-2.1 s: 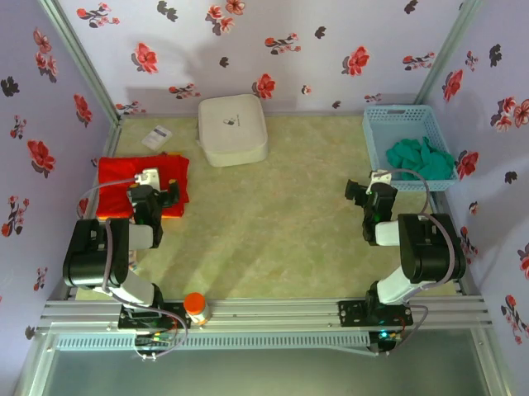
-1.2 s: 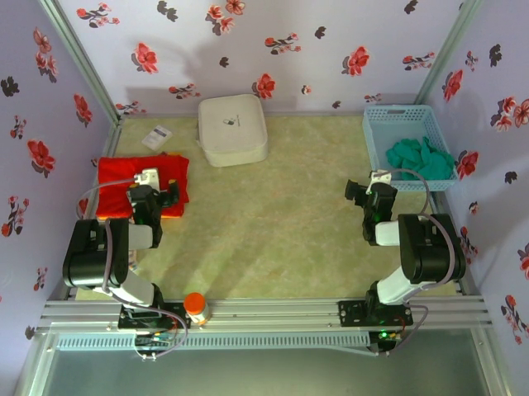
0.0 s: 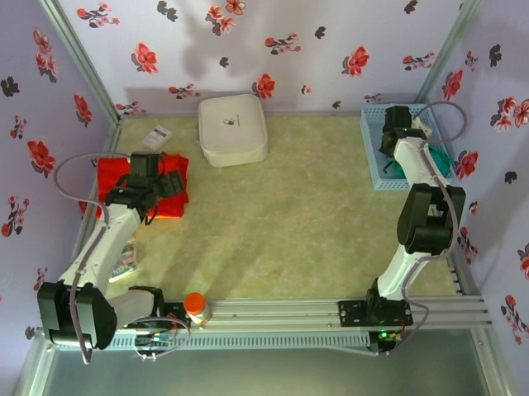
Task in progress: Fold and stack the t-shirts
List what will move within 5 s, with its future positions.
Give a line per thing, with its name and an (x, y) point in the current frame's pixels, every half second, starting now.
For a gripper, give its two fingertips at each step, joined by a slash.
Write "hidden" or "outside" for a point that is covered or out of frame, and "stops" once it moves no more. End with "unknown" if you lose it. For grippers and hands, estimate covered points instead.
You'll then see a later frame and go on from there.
teal t-shirt: (417, 159) (417, 159) (417, 159) (417, 158) (417, 158) (414, 158) (406, 158) (393, 161) (355, 168) (327, 175) (317, 181)
light blue plastic basket: (406, 147) (406, 147) (406, 147) (406, 147) (406, 147) (406, 147) (406, 147) (405, 148) (398, 152) (390, 156) (385, 158)
robot's left gripper: (146, 188)/(173, 179) (141, 198)/(170, 190) (144, 198)/(172, 189) (149, 196)/(177, 187) (152, 196)/(180, 187) (151, 196)/(179, 187) (157, 196)/(183, 186) (162, 192)/(188, 182) (169, 187)/(194, 178) (173, 188)/(195, 179) (187, 199)/(209, 193)
robot's right gripper: (396, 151)/(421, 167) (403, 161)/(418, 171) (411, 163)/(411, 163) (412, 143)/(432, 159) (419, 156)/(433, 165) (421, 162)/(422, 162) (416, 158)/(416, 158) (397, 141)/(397, 141) (310, 148)/(310, 148) (259, 166)/(259, 166) (241, 175)/(268, 163)

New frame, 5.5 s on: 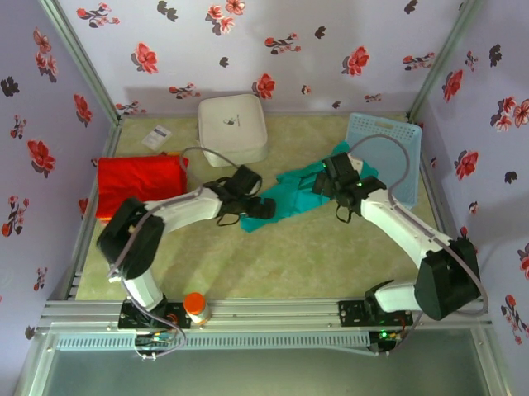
teal t-shirt: (306, 187) (302, 186) (293, 181) (279, 204) (268, 205) (262, 209) stops
light blue plastic basket: (381, 160) (379, 161) (367, 161) (340, 169) (365, 164) (385, 157) stops
robot's left gripper: (244, 207)/(270, 210) (255, 206)/(260, 207) (230, 198)/(230, 198) (208, 190)/(208, 190) (199, 194)/(199, 194) (197, 205)/(207, 205) (184, 213)/(205, 212) (194, 247)/(209, 242) (201, 235)/(211, 232) (203, 232)/(203, 232) (198, 227)/(198, 227)
robot's right gripper: (323, 184)/(351, 193) (349, 189)/(370, 205) (374, 191)/(384, 204) (383, 194)/(383, 194) (406, 188)/(406, 188) (417, 180)/(423, 194) (381, 168)/(399, 191) (346, 192)/(366, 208) (343, 199)/(363, 214) (338, 207)/(355, 219) (338, 211)/(340, 212)

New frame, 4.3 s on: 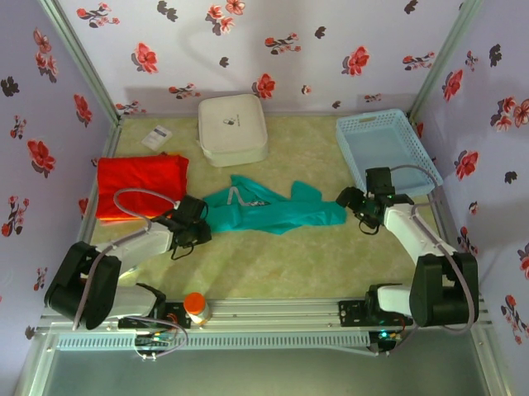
teal t-shirt: (260, 210) (260, 209) (260, 209) (260, 209) (260, 209) (259, 208) (259, 208) (259, 208) (259, 208) (267, 195) (276, 189)
robot's left gripper: (201, 235)/(206, 234) (201, 228)/(201, 228) (194, 219)/(194, 219) (189, 190)/(189, 190) (186, 205)/(186, 205) (184, 205)/(184, 205) (183, 192)/(183, 192) (184, 198)/(184, 198) (184, 199)/(184, 199) (180, 181)/(180, 181) (150, 159)/(150, 159)
robot's right gripper: (342, 201)/(361, 215) (336, 213)/(347, 220) (346, 204)/(346, 204) (344, 188)/(357, 194) (336, 202)/(348, 207) (340, 199)/(340, 199) (341, 181)/(355, 187) (334, 204)/(349, 208) (339, 207)/(339, 207) (355, 174)/(355, 174) (403, 150)/(403, 150)

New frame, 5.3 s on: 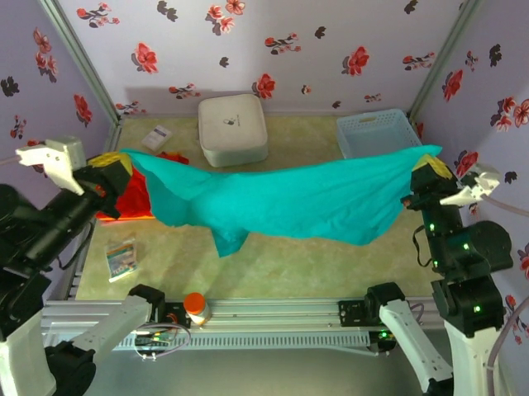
teal t-shirt: (279, 198) (278, 217) (275, 223) (272, 214) (272, 215) (272, 216) (274, 213) (278, 204) stops
robot's left gripper: (126, 152)/(126, 152) (158, 145)/(158, 145) (185, 143)/(185, 143) (188, 139)/(188, 139) (185, 138)/(203, 135) (196, 196)/(214, 193) (215, 216)/(230, 213) (223, 187)/(236, 185) (206, 189)/(218, 188) (209, 246)/(216, 245) (211, 250)/(219, 248)
robot's right gripper: (427, 155)/(427, 155) (397, 150)/(397, 150) (358, 169)/(358, 169) (351, 160)/(351, 160) (334, 154)/(358, 163) (324, 194)/(348, 202) (314, 203)/(335, 211) (318, 182)/(337, 191) (312, 178)/(334, 187) (315, 187)/(337, 196) (317, 188)/(338, 197)

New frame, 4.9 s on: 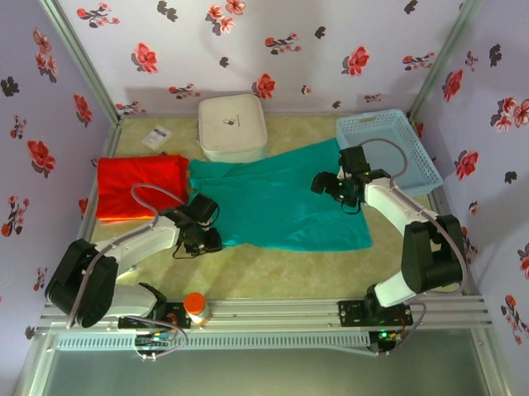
teal t-shirt: (279, 200) (279, 201) (278, 203) (273, 209) (268, 212) (268, 212) (268, 212) (268, 212) (268, 212) (268, 213) (269, 207)
robot's left gripper: (211, 249)/(218, 248) (214, 249)/(218, 248) (208, 252)/(208, 252) (186, 272)/(186, 272) (182, 278)/(182, 278) (187, 274)/(187, 274) (188, 273)/(188, 273) (188, 273)/(188, 273) (187, 272)/(187, 272) (188, 270)/(188, 270) (188, 247)/(188, 247)
robot's right gripper: (316, 188)/(338, 197) (317, 188)/(339, 197) (321, 202)/(340, 210) (327, 203)/(345, 211) (332, 198)/(355, 209) (351, 242)/(366, 252) (352, 253)/(364, 262) (355, 246)/(365, 255) (357, 248)/(363, 252) (359, 247)/(359, 247) (359, 232)/(359, 232)

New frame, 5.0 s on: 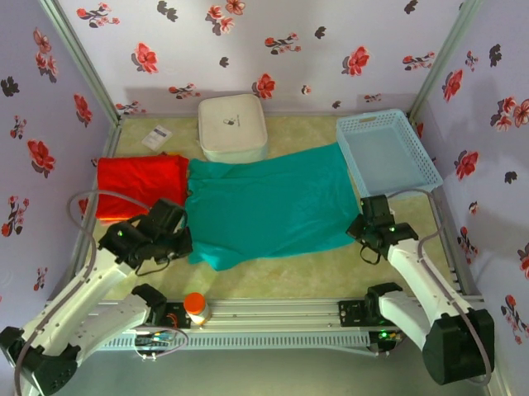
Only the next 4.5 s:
teal t-shirt: (269, 207) (250, 169) (255, 195) (259, 220) (264, 233) (270, 227) (273, 229) (273, 236) stops
robot's left gripper: (187, 246)/(187, 246) (162, 139)/(162, 139) (124, 139)/(124, 139) (112, 133)/(112, 133) (178, 134)/(178, 134) (197, 145)/(197, 145) (193, 165)/(193, 165) (188, 202)/(188, 202) (189, 224)/(189, 224) (186, 235)/(186, 235)
robot's right gripper: (359, 231)/(359, 231) (368, 157)/(368, 157) (382, 146)/(382, 146) (401, 145)/(401, 145) (358, 175)/(358, 175) (352, 171)/(352, 171) (352, 182)/(352, 182) (356, 198)/(356, 198) (358, 206)/(358, 206) (359, 211)/(359, 211)

